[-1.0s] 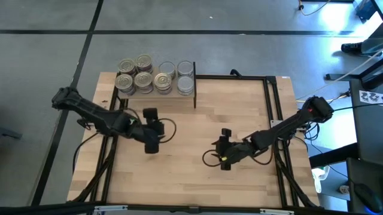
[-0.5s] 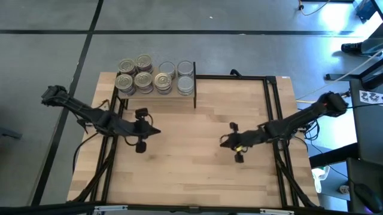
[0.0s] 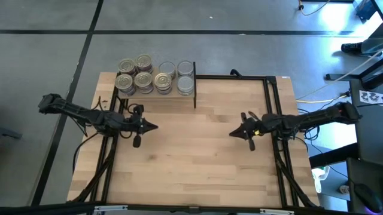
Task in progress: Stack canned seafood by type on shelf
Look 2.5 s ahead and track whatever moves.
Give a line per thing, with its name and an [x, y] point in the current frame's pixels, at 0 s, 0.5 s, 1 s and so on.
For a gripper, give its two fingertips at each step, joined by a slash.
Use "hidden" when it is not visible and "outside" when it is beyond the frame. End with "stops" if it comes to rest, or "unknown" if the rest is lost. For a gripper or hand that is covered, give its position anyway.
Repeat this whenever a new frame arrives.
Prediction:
robot's left gripper: [158, 127]/[158, 127] [154, 125]/[154, 125] [150, 122]/[150, 122] stops
robot's right gripper: [229, 136]/[229, 136] [236, 125]/[236, 125] [240, 123]/[240, 122] stops

